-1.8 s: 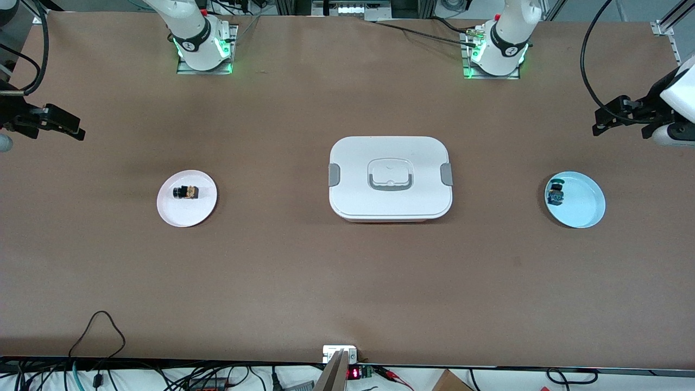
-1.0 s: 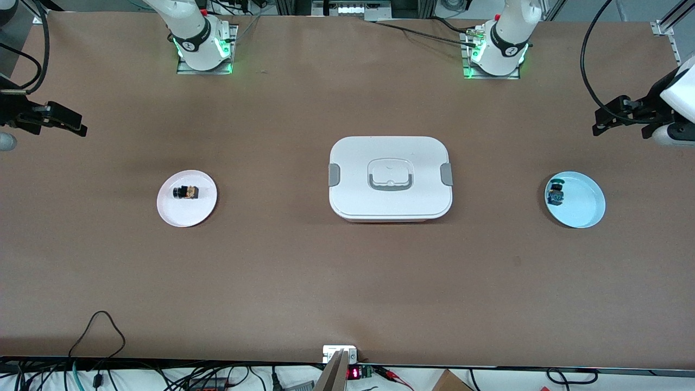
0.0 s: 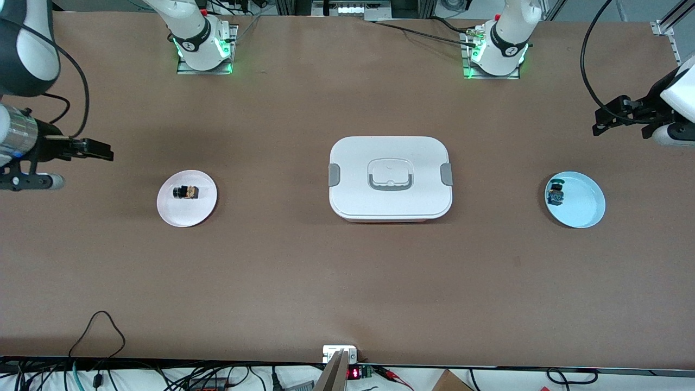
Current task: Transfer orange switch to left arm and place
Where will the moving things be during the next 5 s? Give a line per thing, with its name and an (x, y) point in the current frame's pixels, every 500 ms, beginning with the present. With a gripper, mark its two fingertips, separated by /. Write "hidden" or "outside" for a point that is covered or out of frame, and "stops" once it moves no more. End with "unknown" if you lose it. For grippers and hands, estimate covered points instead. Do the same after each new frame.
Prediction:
robot's right gripper: (72, 156)/(110, 157) (96, 179)/(133, 178) (124, 187)/(156, 186) (148, 187)/(179, 184) (158, 189)/(187, 186) (164, 190)/(192, 187) (167, 192)/(195, 189) (170, 193)/(197, 190) (175, 194)/(196, 191) (170, 199)/(191, 197) (155, 205)/(179, 200)

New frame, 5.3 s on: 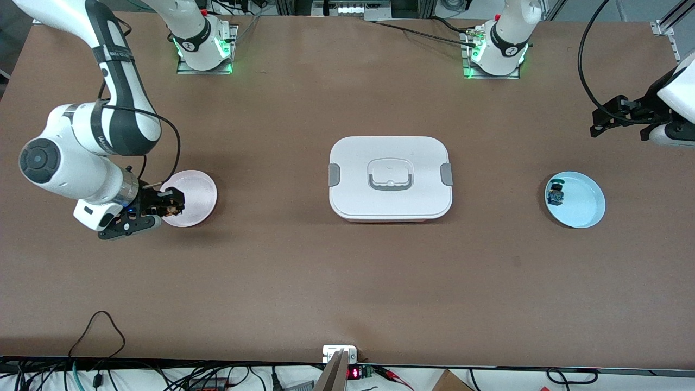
orange and black switch: (169, 201) (181, 202) (210, 189) (258, 175) (307, 171) (339, 162) (360, 157) (380, 153) (388, 152) stops
robot's left gripper: (593, 133)/(640, 137) (593, 133)/(639, 137) (590, 133)/(636, 137) (588, 140)/(633, 144) (573, 145)/(614, 149) (542, 117)/(576, 125) (500, 112)/(513, 123) (465, 126)/(466, 135) (406, 135)/(407, 147) (398, 137)/(398, 149) (387, 135)/(388, 145)
robot's right gripper: (157, 213)/(181, 206) (167, 214)/(191, 203) (195, 205)/(216, 183) (252, 190)/(263, 160) (313, 185)/(316, 153) (348, 177)/(349, 144) (379, 168)/(379, 134) (393, 166)/(393, 132) stops

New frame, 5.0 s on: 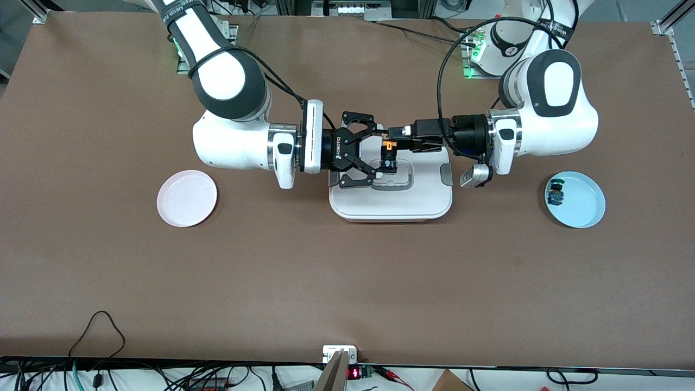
orange and black switch: (389, 153) (388, 154) (388, 155) (388, 156) (400, 158) (440, 159) (507, 148) (564, 136) (604, 150) (596, 170) (589, 188)
robot's left gripper: (388, 134)/(389, 145) (383, 136)/(383, 144) (381, 139)/(381, 144) (381, 139)/(382, 144) (386, 142)/(386, 147) (435, 143)/(434, 149) (500, 131)/(504, 137) (558, 122)/(570, 125) (595, 141)/(611, 142) (589, 163)/(603, 163) (582, 180)/(595, 180)
robot's right gripper: (396, 170)/(396, 136) (395, 170)/(396, 137) (395, 172)/(395, 139) (395, 173)/(396, 137) (395, 175)/(397, 129) (377, 186)/(381, 140) (307, 200)/(306, 155) (270, 203)/(269, 161) (235, 204)/(240, 170) (190, 200)/(212, 183) (156, 179)/(188, 175)

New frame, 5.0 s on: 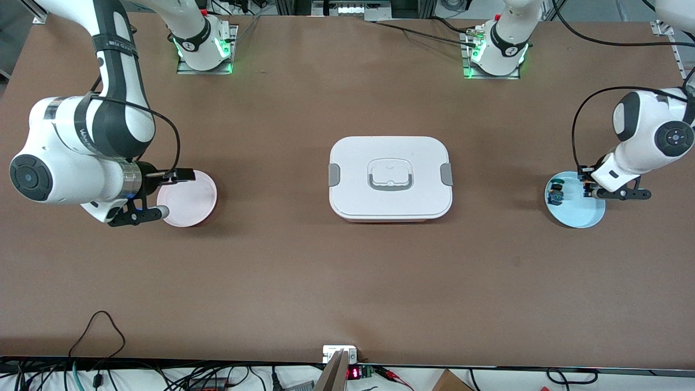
orange and black switch: (590, 187) (584, 196) stops
robot's left gripper: (583, 179)/(596, 179) (579, 187)/(592, 187) (576, 192)/(589, 193) (573, 192)/(601, 194) (590, 196)/(626, 200) (594, 190)/(635, 193) (586, 167)/(628, 170) (595, 149)/(638, 149) (595, 147)/(637, 146) (595, 142)/(636, 140) (594, 138)/(635, 137)
robot's right gripper: (160, 181)/(191, 176) (79, 178)/(119, 175) (49, 166)/(91, 166) (56, 155)/(97, 157) (58, 150)/(98, 152) (55, 143)/(96, 145) stops

